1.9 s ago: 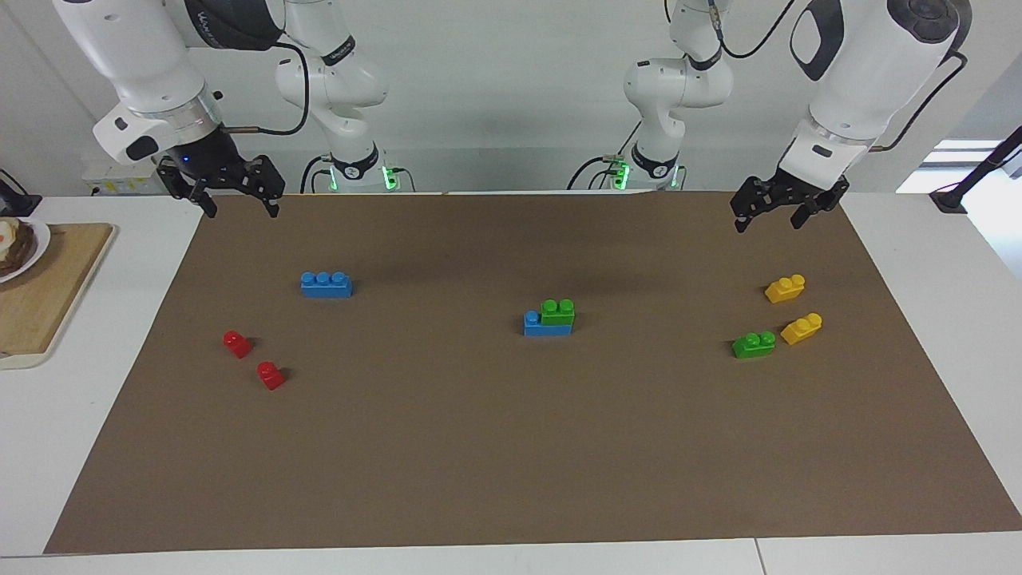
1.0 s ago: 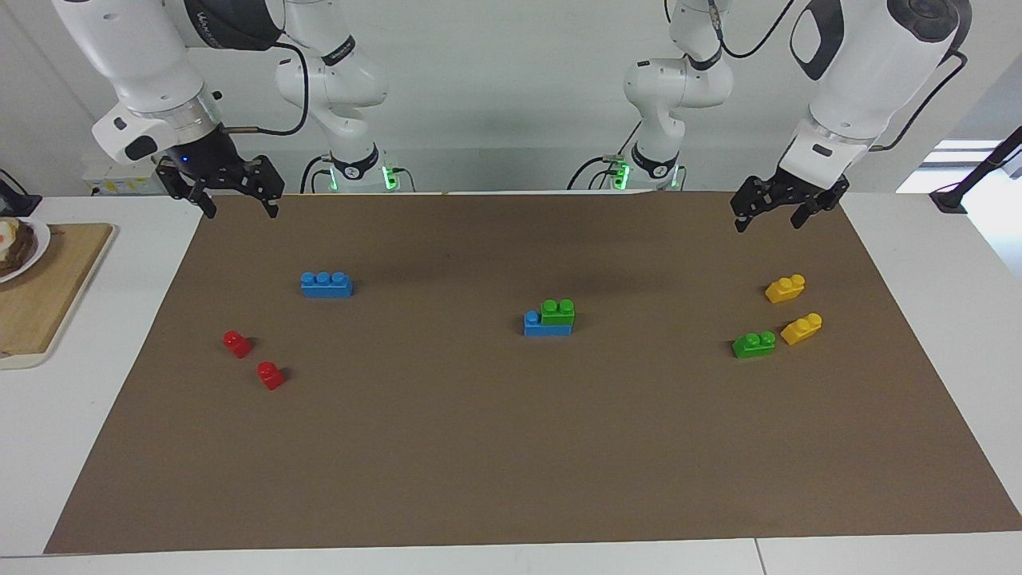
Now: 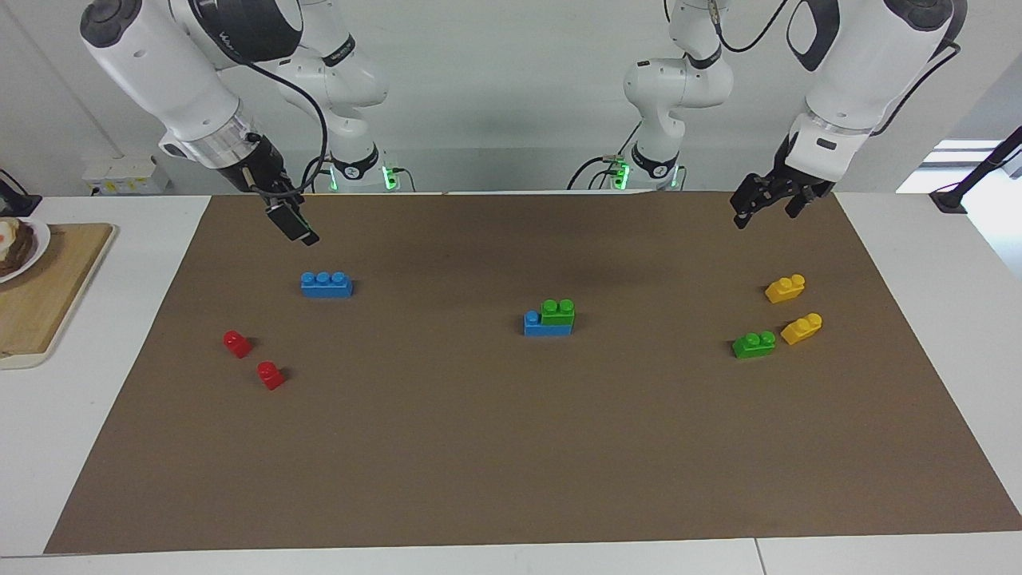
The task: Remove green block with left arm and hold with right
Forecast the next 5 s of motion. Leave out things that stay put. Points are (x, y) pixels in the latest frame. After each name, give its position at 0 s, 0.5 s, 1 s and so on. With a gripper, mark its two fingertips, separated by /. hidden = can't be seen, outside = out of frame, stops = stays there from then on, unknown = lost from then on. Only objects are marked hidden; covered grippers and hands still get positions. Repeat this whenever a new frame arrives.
robot's left gripper: (743, 224)/(790, 213) (722, 243)/(759, 222) (681, 269)/(702, 237) (638, 293)/(644, 256) (599, 316)/(598, 276) (584, 319)/(580, 279) (570, 325)/(565, 286) (572, 330)/(562, 292) (569, 332)/(559, 295) stops
robot's right gripper: (302, 206)/(315, 241) (377, 240)/(379, 282) (435, 266)/(434, 310) (474, 274)/(471, 317) (503, 278)/(502, 318) (514, 291)/(513, 329) (520, 298)/(520, 335) (525, 304)/(525, 340) (530, 309)/(530, 344) (533, 311)/(533, 342) (538, 318)/(538, 336)

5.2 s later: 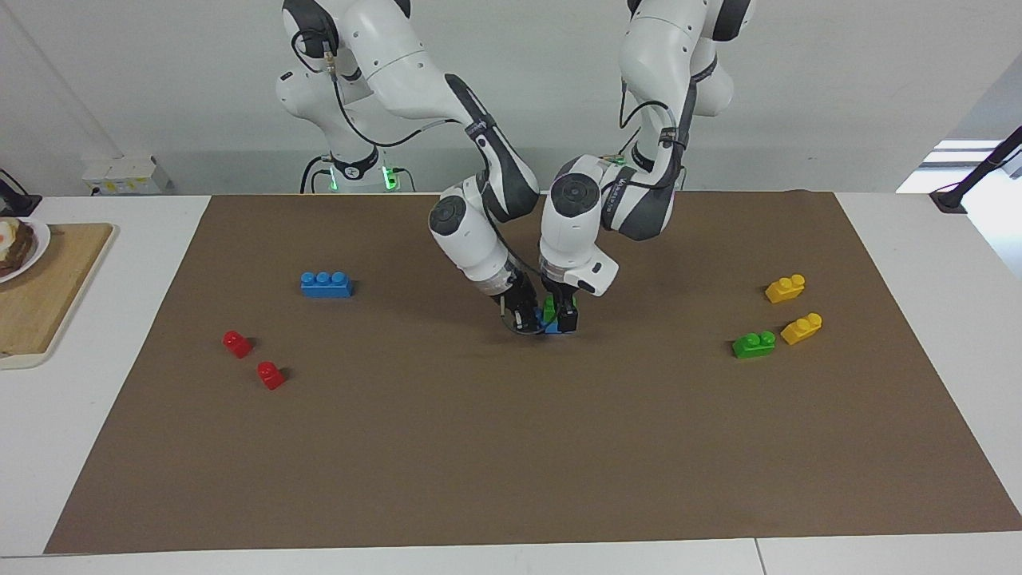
green block: (557, 310) (561, 308) (565, 304) (589, 283) (656, 267) (723, 275) (750, 279) (735, 288) (730, 292) stops
long blue block: (549, 323) (551, 323) (552, 321) (553, 321) (536, 322) (456, 321) (346, 319) (338, 319) (329, 321) stops
robot's left gripper: (563, 329)/(552, 293) (562, 328)/(552, 295) (563, 322)/(559, 307) (580, 297)/(579, 282) (648, 282)/(653, 268) (711, 281)/(723, 272) (738, 281)/(753, 277) (724, 289)/(738, 286) (719, 294)/(733, 292) (717, 296)/(731, 293) (710, 295)/(736, 291)
robot's right gripper: (541, 320)/(541, 333) (543, 320)/(543, 333) (545, 319)/(545, 331) (544, 321)/(544, 333) (544, 321)/(545, 335) (445, 320)/(445, 335) (338, 321)/(337, 336) (332, 318)/(331, 332) (322, 320)/(320, 334) (324, 327)/(322, 340) (325, 328)/(323, 342)

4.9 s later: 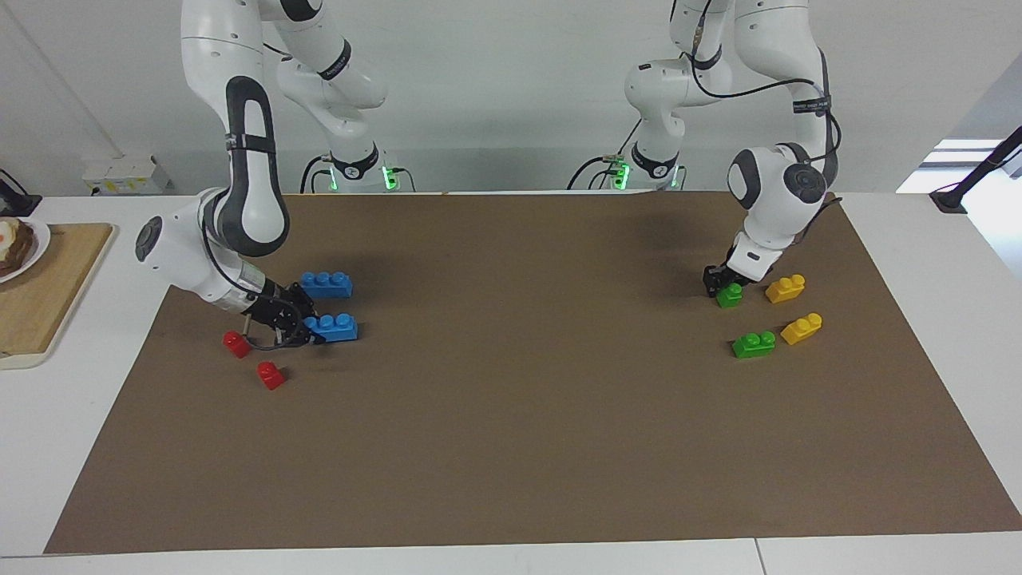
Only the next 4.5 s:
robot's left gripper: (712, 295)/(733, 292) (716, 293)/(753, 287) (736, 279)/(777, 273) (749, 255)/(794, 249) (761, 246)/(810, 241) (752, 252)/(802, 248) (759, 240)/(810, 236) (758, 233)/(809, 229) stops
robot's right gripper: (325, 328)/(323, 341) (324, 329)/(323, 343) (324, 326)/(322, 346) (319, 312)/(314, 347) (293, 285)/(292, 322) (251, 246)/(274, 271) (216, 228)/(266, 235) (200, 228)/(257, 231) stops

